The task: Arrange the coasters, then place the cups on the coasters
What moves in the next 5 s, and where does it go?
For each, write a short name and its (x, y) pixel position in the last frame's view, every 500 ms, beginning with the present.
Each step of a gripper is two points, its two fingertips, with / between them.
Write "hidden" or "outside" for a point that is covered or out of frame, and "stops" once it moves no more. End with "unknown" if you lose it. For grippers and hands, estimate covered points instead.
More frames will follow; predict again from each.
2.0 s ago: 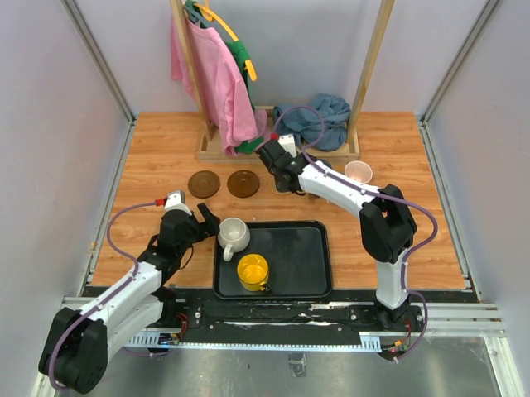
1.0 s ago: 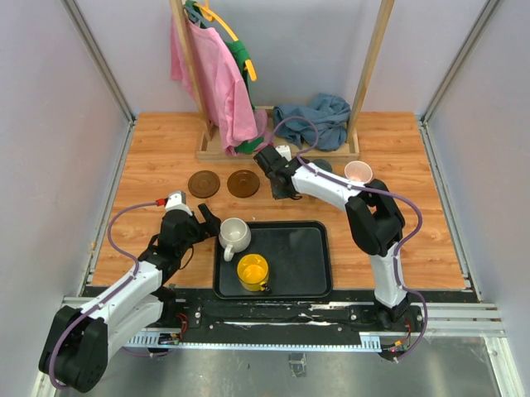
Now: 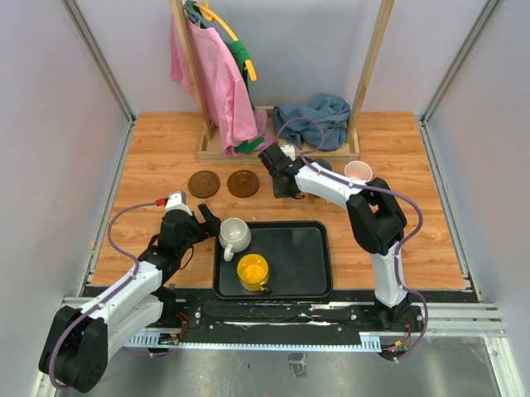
white ceramic mug: (234, 237) (234, 237) (234, 237) (234, 237) (234, 237) (234, 237) (234, 237) (234, 236) (235, 235) (234, 235) (236, 224)
robot's left gripper: (195, 226)/(219, 219) (195, 225)/(219, 218) (195, 225)/(219, 218) (195, 225)/(218, 218) (199, 222)/(222, 218) (211, 233)/(232, 230) (214, 243)/(237, 241) (217, 245)/(241, 245) (223, 245)/(238, 246) (229, 249)/(232, 249) (227, 245)/(231, 246)
robot's right gripper: (282, 196)/(286, 195) (282, 196)/(286, 195) (280, 200)/(288, 199) (277, 206)/(293, 205) (278, 207)/(299, 204) (296, 201)/(320, 199) (300, 199)/(326, 198) (302, 200)/(330, 198) (302, 201)/(330, 200) stops

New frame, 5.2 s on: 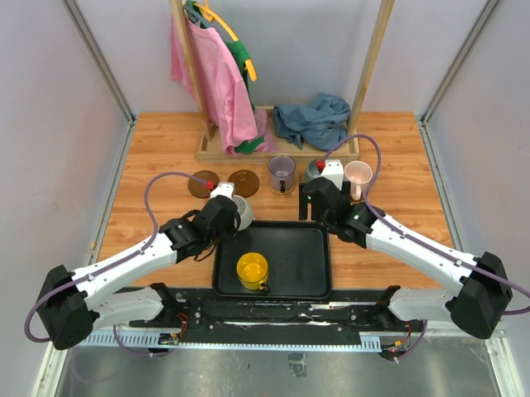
white ceramic mug: (237, 215) (239, 201) (241, 187) (243, 175) stops
robot's left gripper: (230, 229)/(234, 230) (229, 199)/(234, 200) (234, 188)/(239, 189) (239, 187)/(243, 188) (239, 188)/(243, 189) (238, 189)/(242, 189) (236, 188)/(243, 189) (228, 187)/(250, 187) (216, 198)/(239, 197) (207, 227)/(230, 224) (200, 237)/(223, 231)
robot's right gripper: (304, 205)/(332, 204) (313, 205)/(341, 205) (323, 201)/(351, 203) (324, 202)/(352, 204) (324, 204)/(352, 205) (322, 206)/(350, 206) (320, 206)/(349, 207) (318, 206)/(347, 206) (300, 214)/(324, 206) (269, 244)/(281, 225) (252, 256)/(258, 238)

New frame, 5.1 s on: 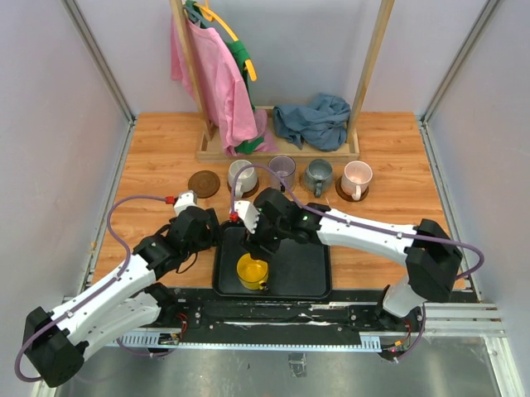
yellow glass mug: (253, 272) (253, 272) (249, 269) (250, 254) (258, 246) (260, 243) (260, 243) (260, 243) (261, 242) (260, 240) (253, 227)
robot's left gripper: (200, 237)/(223, 231) (199, 239)/(222, 233) (199, 240)/(222, 234) (201, 240)/(224, 234) (207, 237)/(231, 235) (227, 236)/(250, 242) (239, 247)/(260, 257) (241, 252)/(257, 262) (245, 254)/(258, 261) (250, 255)/(253, 257) (245, 245)/(249, 247)
robot's right gripper: (252, 258)/(257, 240) (249, 264)/(253, 249) (247, 259)/(248, 253) (254, 242)/(255, 241) (268, 237)/(277, 230) (270, 222)/(298, 207) (299, 208)/(331, 201) (304, 205)/(338, 200) stops

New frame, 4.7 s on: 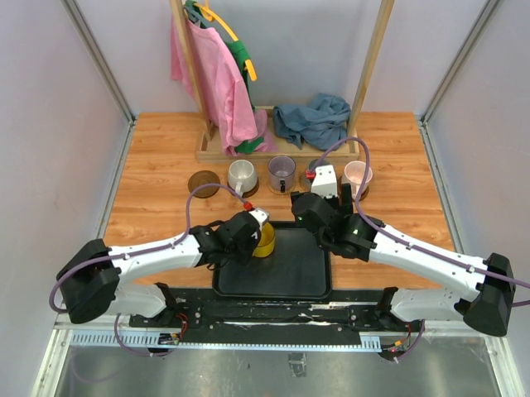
yellow glass mug: (260, 240) (247, 216) (224, 198) (203, 181) (200, 174) stops
robot's left gripper: (248, 254)/(251, 256) (237, 233)/(241, 234) (206, 208)/(210, 208) (199, 199)/(203, 199) (199, 186)/(203, 185) (202, 190)/(205, 190) (202, 190)/(205, 190) (201, 191)/(205, 191) (196, 191)/(209, 189) (192, 194)/(206, 192) (187, 195)/(202, 193)
robot's right gripper: (304, 206)/(337, 201) (307, 208)/(340, 204) (319, 204)/(352, 202) (328, 199)/(362, 199) (326, 201)/(359, 200) (325, 202)/(358, 201) (324, 203)/(357, 201) (322, 204)/(355, 202) stops

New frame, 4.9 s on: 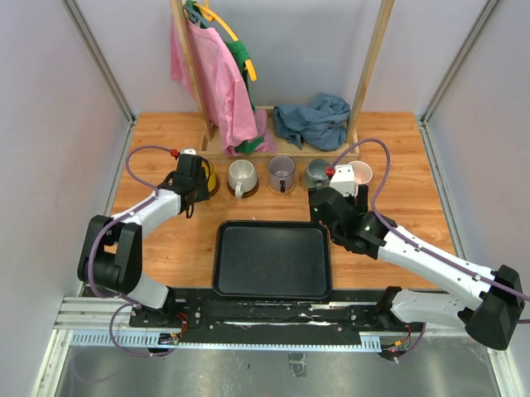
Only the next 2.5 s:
robot's left gripper: (188, 195)/(202, 193) (186, 194)/(203, 191) (184, 184)/(210, 178) (177, 193)/(203, 183) (165, 209)/(190, 194) (159, 222)/(183, 205)
robot's right gripper: (320, 205)/(353, 203) (320, 205)/(353, 203) (353, 196)/(386, 203) (398, 204)/(430, 222) (396, 210)/(429, 227) (394, 210)/(426, 226)

